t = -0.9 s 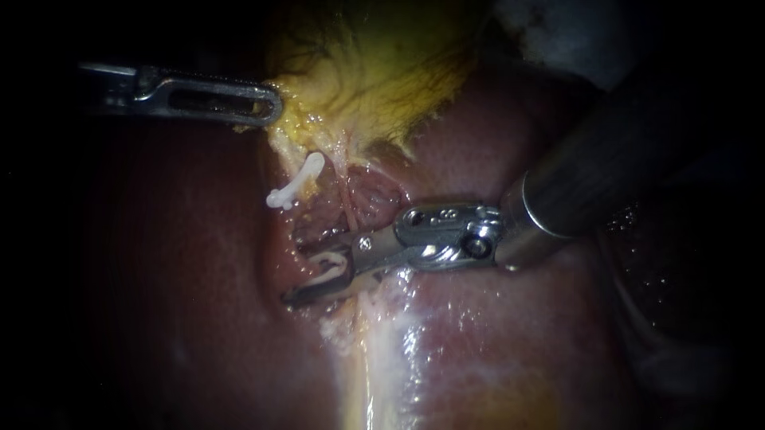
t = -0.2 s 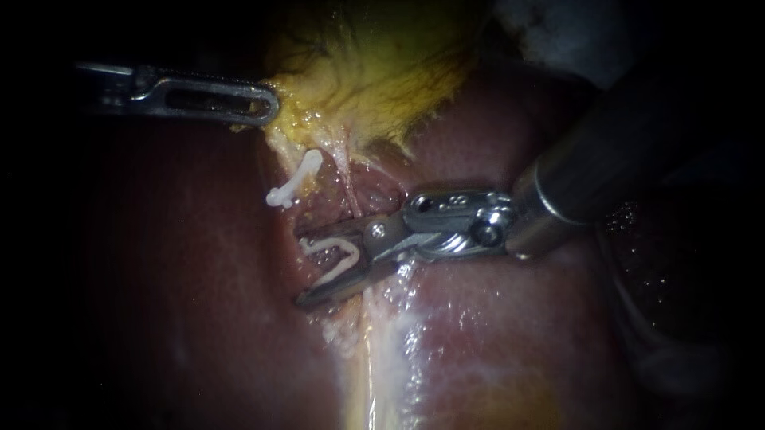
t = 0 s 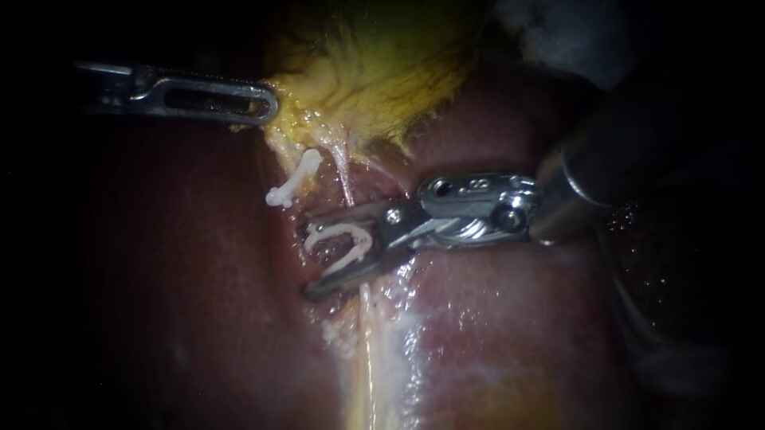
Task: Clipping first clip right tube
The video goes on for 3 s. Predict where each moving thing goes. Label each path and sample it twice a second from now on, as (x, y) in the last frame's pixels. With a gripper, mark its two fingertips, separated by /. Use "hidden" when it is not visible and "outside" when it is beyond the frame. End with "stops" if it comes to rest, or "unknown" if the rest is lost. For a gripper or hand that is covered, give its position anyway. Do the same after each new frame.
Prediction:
white surgical clip: (337, 247) (371, 239) (399, 253) (392, 257) (378, 271) (362, 300) (357, 315)
right gripper: (305, 223)/(302, 293) (338, 214)/(339, 288) (365, 232)/(378, 300) (359, 237)/(369, 298) (345, 253)/(356, 309) (325, 283)/(344, 340) (318, 301)/(341, 357)

